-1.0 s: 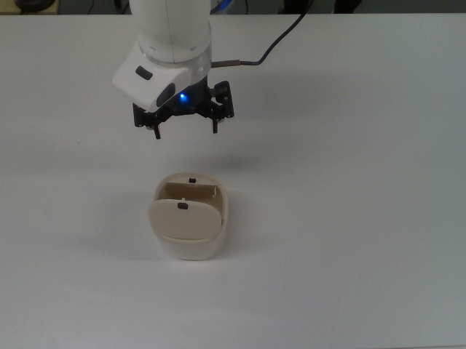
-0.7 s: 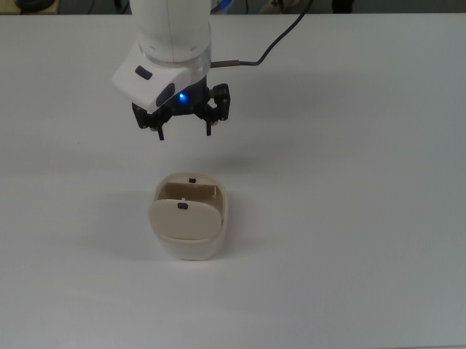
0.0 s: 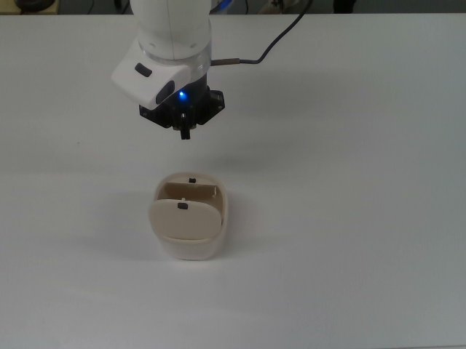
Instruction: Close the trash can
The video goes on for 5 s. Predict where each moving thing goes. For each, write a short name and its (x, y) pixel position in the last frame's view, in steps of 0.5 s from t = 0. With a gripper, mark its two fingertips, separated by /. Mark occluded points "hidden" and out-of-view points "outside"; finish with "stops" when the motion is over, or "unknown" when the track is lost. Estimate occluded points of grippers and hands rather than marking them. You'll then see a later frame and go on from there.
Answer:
beige trash can lid: (185, 219) (185, 219) (185, 219) (185, 219) (186, 213) (188, 207) stops
gripper: (186, 136)/(187, 136) (190, 169)/(191, 169) (183, 206)/(183, 206) (184, 215)/(185, 215) (183, 207)/(183, 207) (187, 184)/(187, 184) (193, 182)/(194, 182) (188, 179)/(188, 179) (168, 141)/(177, 140) (160, 126)/(191, 125) (150, 123)/(201, 120)

